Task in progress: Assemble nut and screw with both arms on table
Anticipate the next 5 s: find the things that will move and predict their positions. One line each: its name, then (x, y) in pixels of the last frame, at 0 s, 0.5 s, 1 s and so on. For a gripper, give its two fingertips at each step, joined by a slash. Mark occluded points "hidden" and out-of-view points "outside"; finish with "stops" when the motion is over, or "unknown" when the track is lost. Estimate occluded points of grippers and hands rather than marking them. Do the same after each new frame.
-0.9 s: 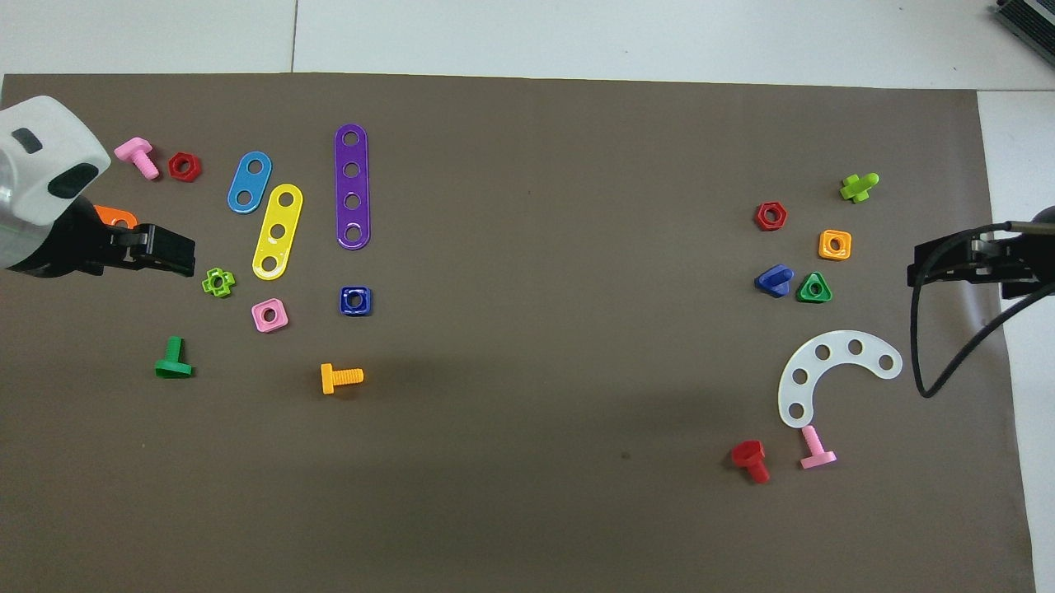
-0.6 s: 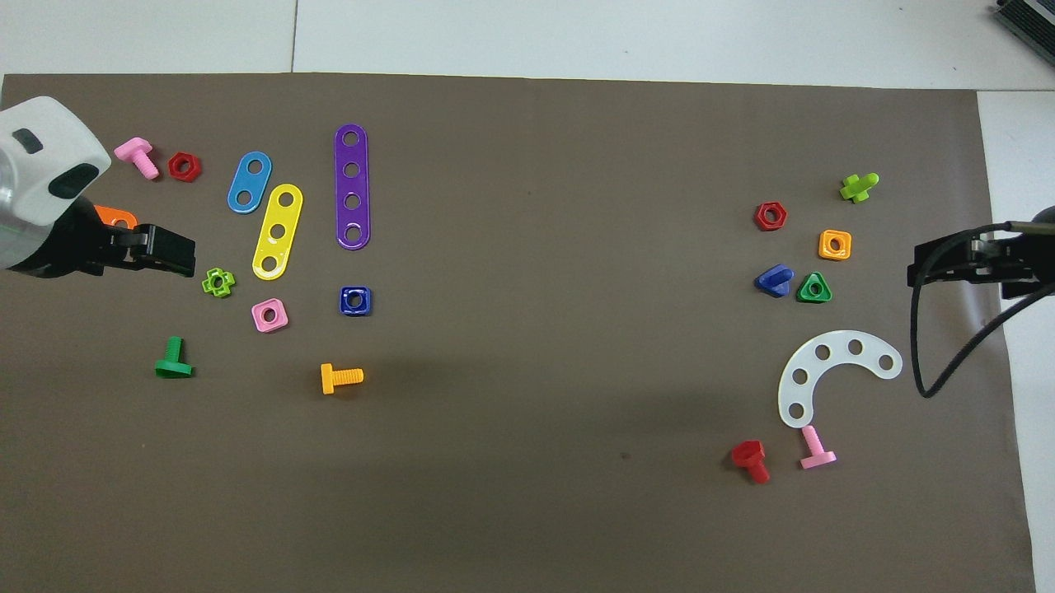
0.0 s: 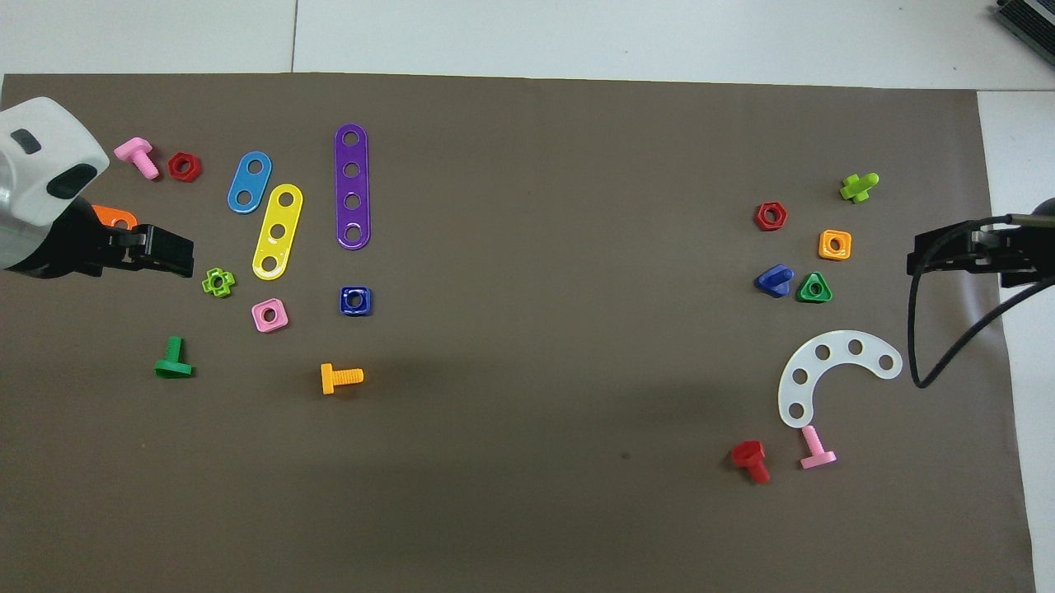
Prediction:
blue triangular-head screw: (775, 282) (775, 282) (775, 282) (775, 282) (775, 282) (775, 282) (775, 282) (775, 282) (769, 268) (666, 266) hidden
robot's left gripper: (181, 264)/(95, 265) (178, 266)/(93, 267) (171, 268)/(85, 270) (218, 276)/(143, 280) (310, 257)/(246, 262) (365, 276)/(311, 279) (381, 293)/(334, 295) (378, 302)/(337, 304) (370, 302)/(340, 303) (369, 298)/(341, 299) (369, 276)/(341, 277)
robot's right gripper: (1001, 273)/(912, 262) (962, 263)/(881, 268) (834, 247)/(779, 272) (799, 266)/(767, 285) (793, 273)/(772, 285) (790, 275)/(769, 288) (791, 274)/(769, 287) (785, 277)/(775, 283) (784, 270)/(774, 274) (688, 246)/(675, 249) (540, 282)/(527, 282)

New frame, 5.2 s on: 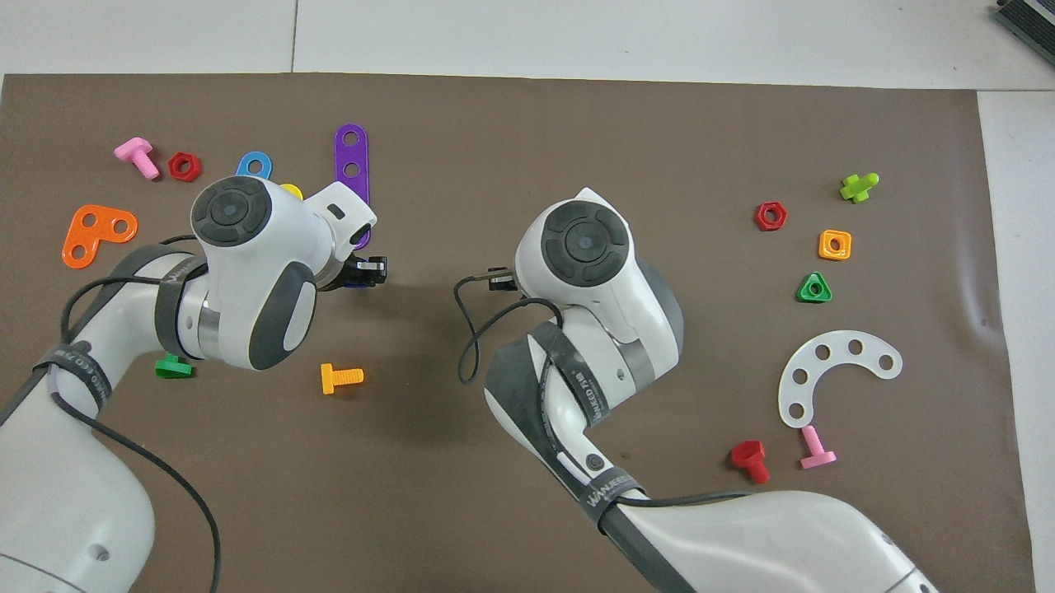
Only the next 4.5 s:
blue square nut: (356, 275) (359, 255) (378, 239) (432, 243) (505, 260) (513, 275) stops
robot's left gripper: (369, 267)/(340, 268) (376, 250)/(347, 252) (399, 237)/(369, 239) (482, 259)/(452, 261) (513, 267)/(484, 268) (523, 280)/(494, 280) (525, 282)/(496, 282) (527, 280)/(496, 280) (535, 276)/(480, 277) (448, 215)/(386, 225)
robot's right gripper: (529, 286)/(516, 286) (534, 282)/(503, 282) (686, 211)/(616, 201) (894, 230)/(813, 222) (1032, 274)/(940, 266) (1032, 293)/(940, 285) (1020, 292)/(927, 286) stops

